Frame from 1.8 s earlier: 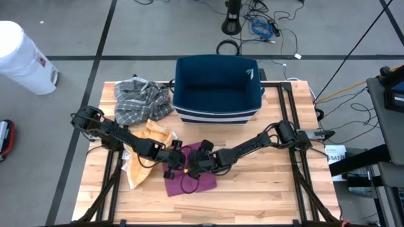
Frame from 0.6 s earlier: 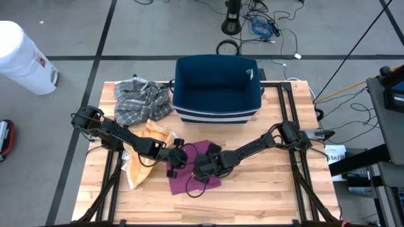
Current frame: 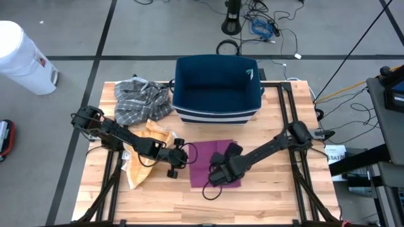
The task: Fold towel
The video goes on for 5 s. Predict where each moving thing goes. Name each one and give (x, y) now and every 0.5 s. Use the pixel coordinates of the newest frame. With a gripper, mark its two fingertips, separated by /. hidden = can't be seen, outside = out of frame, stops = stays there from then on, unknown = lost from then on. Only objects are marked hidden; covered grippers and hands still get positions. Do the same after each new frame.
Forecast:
robot's left gripper: (189, 158)/(188, 163) (187, 166)/(186, 170) (186, 170)/(184, 175) (186, 170)/(184, 175) (189, 173)/(187, 177) (197, 166)/(195, 171) (195, 162)/(191, 172) (199, 151)/(198, 160) (197, 152)/(196, 156) (199, 146)/(199, 146) (208, 146)/(208, 146)
robot's right gripper: (220, 162)/(224, 155) (196, 186)/(197, 177) (193, 189)/(193, 180) (195, 184)/(195, 178) (196, 172)/(196, 172) (205, 176)/(205, 176) (206, 176)/(206, 176) (206, 176)/(206, 176) (206, 176)/(206, 176) (203, 179)/(203, 179) (204, 182)/(204, 182)

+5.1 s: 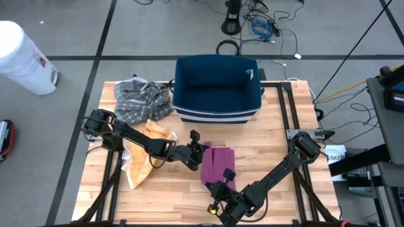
purple towel: (218, 167) (219, 172) (215, 177) (210, 180) (210, 181) stops
robot's left gripper: (209, 147)/(209, 148) (213, 155)/(213, 155) (213, 158)/(213, 158) (208, 160)/(208, 160) stops
robot's right gripper: (206, 183)/(206, 183) (208, 188)/(208, 188) (197, 194)/(197, 194) (189, 195)/(189, 195) (191, 195)/(191, 195) (187, 197)/(187, 197) (199, 199)/(198, 192) (202, 197)/(202, 189) (196, 208)/(194, 201) (199, 210)/(195, 204) (219, 197)/(214, 190)

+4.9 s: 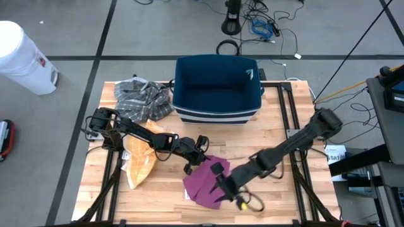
robot's left gripper: (210, 160)/(210, 160) (211, 160)/(211, 161) (219, 160)/(217, 166) (222, 160)/(219, 168) (225, 163)/(221, 172) (225, 159)/(221, 170) (226, 159)/(221, 170) (222, 160)/(217, 170) (211, 158)/(208, 169) (196, 161)/(193, 172) (188, 173)/(187, 183)
robot's right gripper: (214, 201)/(209, 194) (222, 184)/(220, 177) (221, 184)/(220, 177) (219, 181)/(219, 175) (219, 179)/(219, 173) stops

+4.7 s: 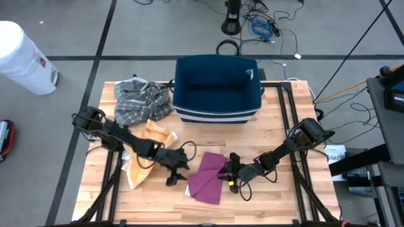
purple towel: (208, 179) (208, 178) (209, 177) (209, 176) (210, 175) (212, 173) (211, 172) (210, 172) (213, 170) (232, 162) (250, 161)
robot's left gripper: (189, 169)/(187, 179) (188, 173)/(188, 181) (191, 178)/(189, 186) (194, 178)/(191, 184) (202, 185)/(198, 193) (204, 188)/(200, 196) (204, 179)/(201, 187) (205, 172)/(202, 181) (201, 165)/(198, 173) (200, 162)/(196, 171) (200, 159)/(197, 167)
robot's right gripper: (219, 176)/(219, 172) (219, 176)/(219, 171) (218, 173)/(219, 169) (218, 173)/(219, 169) (218, 173)/(219, 168) (219, 172)/(220, 168) (228, 182)/(228, 177) (217, 178)/(217, 173) (213, 170)/(213, 165) (240, 166)/(240, 162) (269, 159)/(269, 154)

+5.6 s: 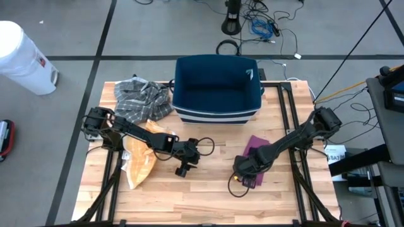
purple towel: (254, 161) (271, 154) (271, 152) stops
orange towel: (146, 152) (146, 152) (146, 152) (146, 152) (146, 152) (146, 152) (152, 153) (156, 154) stops
robot's left gripper: (200, 159)/(197, 167) (199, 159)/(196, 167) (200, 158)/(196, 166) (190, 146)/(188, 155) (174, 141)/(174, 150) (172, 132)/(172, 138) (175, 137)/(175, 138) (188, 150)/(188, 150) (176, 150)/(176, 150) (179, 143)/(179, 143) (179, 143)/(179, 143)
robot's right gripper: (247, 175)/(249, 170) (267, 169)/(268, 164) (275, 161)/(275, 156) (236, 166)/(236, 160) (215, 161)/(216, 156) (212, 161)/(213, 156) (211, 162)/(211, 157) (207, 158)/(208, 152) (197, 163)/(198, 157) (192, 154)/(194, 149) (187, 152)/(188, 148)

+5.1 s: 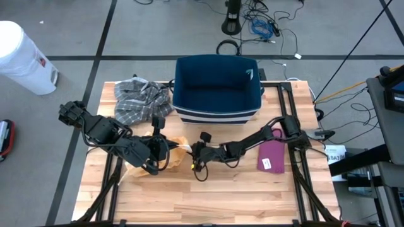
orange towel: (156, 156) (168, 152) (195, 140) (223, 159) (218, 162) (204, 160) (196, 160) (194, 161) (194, 161) (202, 157) (205, 154)
robot's left gripper: (179, 143)/(179, 143) (177, 136)/(177, 136) (168, 113)/(168, 113) (165, 125)/(165, 125) (162, 132)/(162, 132) (163, 116)/(163, 116) (162, 126)/(162, 126) (164, 130)/(164, 130) (165, 130)/(165, 130) (164, 127)/(164, 127) (158, 123)/(158, 123)
robot's right gripper: (187, 151)/(188, 147) (190, 149)/(190, 149) (223, 146)/(223, 146) (259, 157)/(259, 157) (251, 142)/(251, 142) (243, 136)/(243, 131) (244, 153)/(247, 145) (240, 160)/(242, 154) (240, 157)/(240, 156) (249, 133)/(249, 133) (258, 134)/(258, 134)

